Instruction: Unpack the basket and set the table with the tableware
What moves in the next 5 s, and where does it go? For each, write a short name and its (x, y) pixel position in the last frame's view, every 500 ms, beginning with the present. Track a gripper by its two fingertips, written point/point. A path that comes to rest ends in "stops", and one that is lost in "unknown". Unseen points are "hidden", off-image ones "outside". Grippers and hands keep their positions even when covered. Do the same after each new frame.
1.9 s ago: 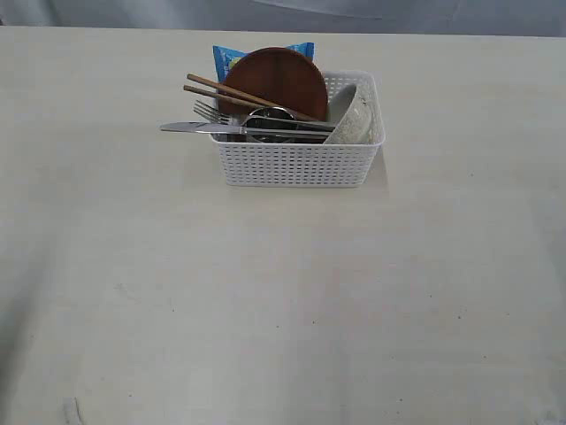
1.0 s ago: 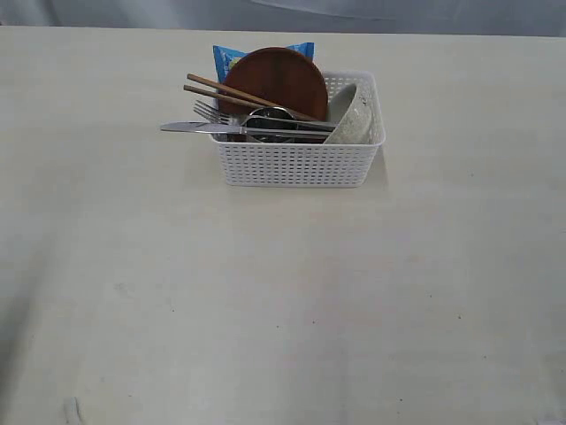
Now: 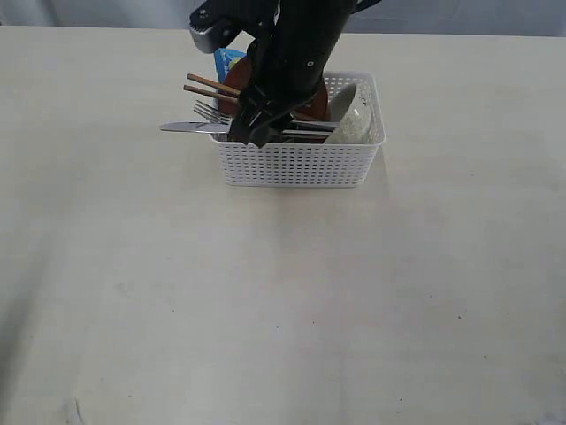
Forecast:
white perforated basket: (298, 133) (298, 133) (302, 131) (316, 136) (329, 140) stops
steel table knife: (245, 131) (245, 131) (241, 131) (247, 117) (252, 103) (229, 75) (161, 70) (119, 147) (139, 220) (145, 274) (132, 291)
steel cup: (270, 131) (270, 131) hidden hidden (293, 127) (293, 127) (293, 127) hidden (293, 127) stops
steel fork: (264, 120) (264, 120) (269, 116) (286, 111) (302, 107) (301, 100) (310, 104) hidden (310, 104) stops
wooden chopstick: (256, 100) (256, 100) (261, 99) (282, 96) (302, 94) (302, 93) (302, 94) hidden (302, 94) stops
wooden chopstick: (255, 105) (255, 105) (261, 103) (279, 102) (296, 101) (297, 99) (298, 97) hidden (298, 97) stops
brown round plate: (274, 92) (274, 92) (279, 91) (299, 93) (317, 95) (317, 95) (317, 95) hidden (317, 95) stops
speckled ceramic bowl: (348, 120) (348, 120) (355, 119) (365, 129) (375, 139) stops
blue snack packet: (264, 75) (264, 75) hidden hidden (320, 71) stops
robot's right gripper: (253, 143)/(274, 118) (252, 145)/(270, 118) (263, 145)/(270, 133) (269, 137)/(271, 133) (270, 120)/(272, 116) (248, 82)/(251, 77) (159, 109)/(164, 106) (95, 184)/(102, 184) (146, 235)/(151, 237) (143, 287)/(149, 288) (129, 287)/(136, 289)

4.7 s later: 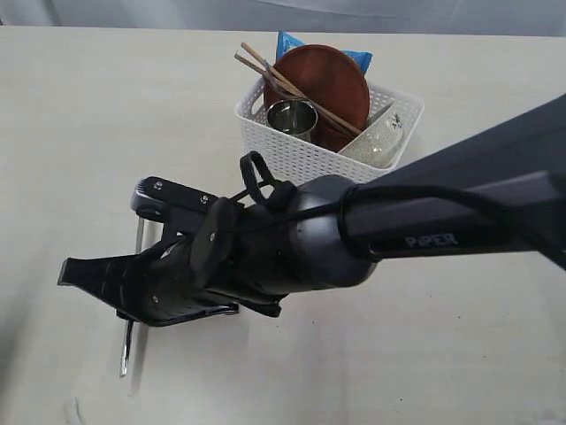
robot's right gripper: (126, 299)/(132, 300) (129, 288)/(136, 290) (126, 294)/(151, 301) (115, 269)/(147, 275) (255, 127)/(281, 126) (304, 102)/(334, 85) (334, 133)/(357, 108) (324, 141)/(344, 117) (329, 126)/(331, 124) (331, 114)/(331, 114) (306, 123)/(311, 118)

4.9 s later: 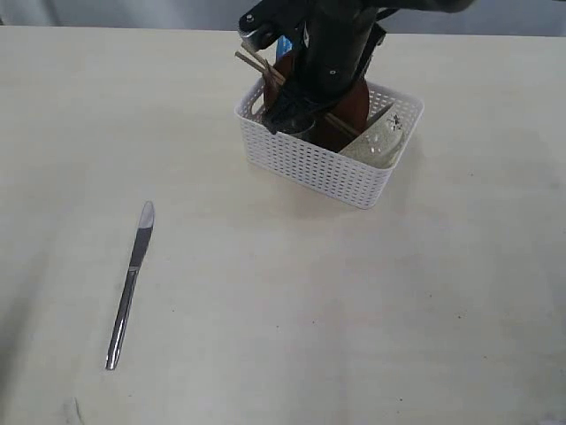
steel cup: (291, 127) (292, 127) (292, 127) (293, 127) (293, 126) (293, 119) (296, 108) (306, 99) (307, 69) (279, 60) (175, 59)
steel fork: (310, 104) (310, 104) (310, 104) (310, 104) (310, 104) (312, 102) (310, 101) (308, 104) (299, 115) (298, 123) (298, 123)
wooden chopstick: (302, 94) (302, 94) (301, 94) (301, 94) (301, 92) (303, 87) (302, 87) (300, 88) (297, 93) (290, 98) (290, 98)
wooden chopstick: (298, 96) (298, 95) (297, 95) (297, 95) (298, 93) (300, 90) (299, 90) (298, 91) (293, 97) (288, 106) (288, 106)
robot's right gripper: (314, 116)/(315, 116) (301, 129)/(323, 119) (302, 140)/(325, 135) (278, 117)/(302, 114) (260, 117)/(283, 117) (268, 118)/(271, 118) (271, 103)/(275, 103) (281, 93)/(285, 93) (288, 60)/(292, 60) (254, 54)/(258, 53) (147, 59)/(151, 57)

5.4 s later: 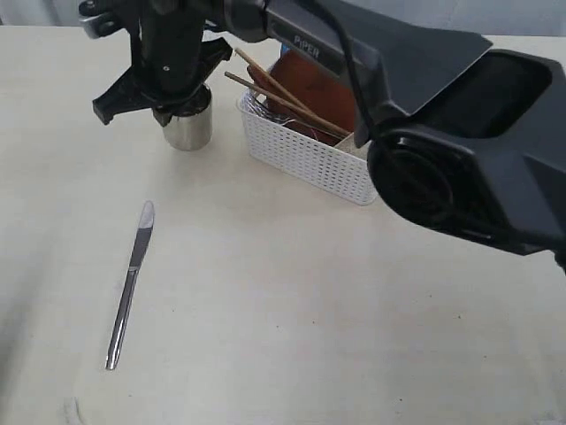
steel cup: (187, 117) (189, 135) (183, 128) (178, 130) (173, 132) stops
steel fork: (298, 123) (298, 123) (298, 123) (298, 123) (298, 123) (298, 123) (298, 123) (298, 123) (302, 121) (307, 116) (312, 103)
brown wooden spoon: (294, 115) (294, 115) (294, 115) (294, 115) (294, 115) (294, 115) (294, 115) (294, 115) (294, 113) (296, 110) (299, 94)
wooden chopstick: (288, 106) (288, 106) (288, 106) (288, 106) (288, 106) (288, 106) (288, 106) (288, 106) (290, 102) (293, 97) (295, 86)
robot's right gripper: (160, 119)/(164, 117) (162, 139)/(165, 137) (156, 132)/(160, 130) (144, 141)/(168, 126) (183, 34)/(211, 23) (256, 112)/(275, 100) (275, 131)/(292, 118) (289, 115)/(315, 92) (284, 129)/(309, 107) (294, 120)/(300, 115) (298, 103)/(303, 98)

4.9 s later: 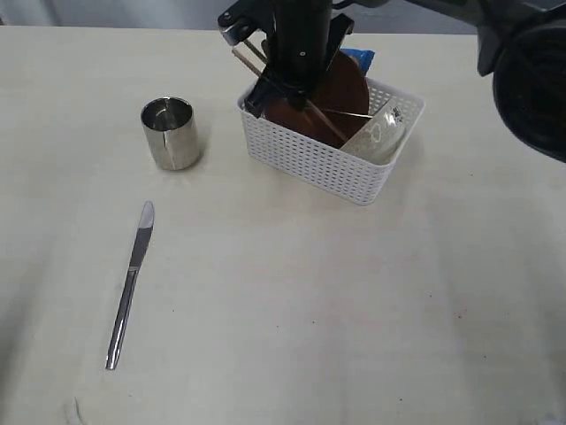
steel fork: (311, 107) (316, 88) (321, 69) (315, 56) (289, 44) (285, 22) (317, 22) (397, 76) (408, 234) (391, 274) (381, 273)
brown wooden spoon: (299, 97) (301, 82) (303, 67) (294, 55) (267, 41) (261, 22) (291, 28) (368, 78) (387, 227) (370, 266) (358, 269)
wooden chopstick: (294, 88) (302, 79) (311, 71) (312, 67) (300, 87) (288, 110) (285, 114) stops
robot's right gripper: (296, 107)/(301, 102) (299, 89)/(304, 84) (297, 66)/(302, 61) (278, 40)/(285, 36) (251, 22)/(258, 18) (245, 1)/outside outside (333, 35)/(342, 31) (400, 231)/(407, 227) (349, 262)/(355, 257) (342, 267)/(347, 263)

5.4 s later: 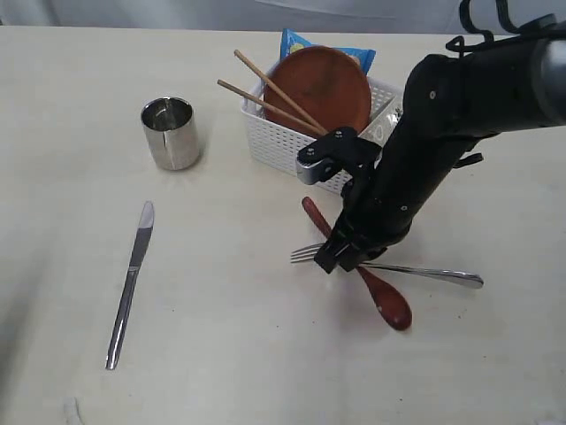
steel fork: (386, 267) (385, 269) (384, 271) (384, 272) (384, 271) (383, 254) (382, 233) (320, 240) (223, 265) (163, 285) (167, 283)
robot's right gripper: (343, 264)/(348, 260) (339, 270)/(358, 252) (363, 270)/(375, 245) (387, 280)/(393, 252) (394, 279)/(396, 251) (402, 286)/(403, 259) (400, 257)/(401, 252) (371, 257)/(374, 253) (217, 296)/(223, 295) (152, 300)/(159, 300) (162, 289)/(167, 290)

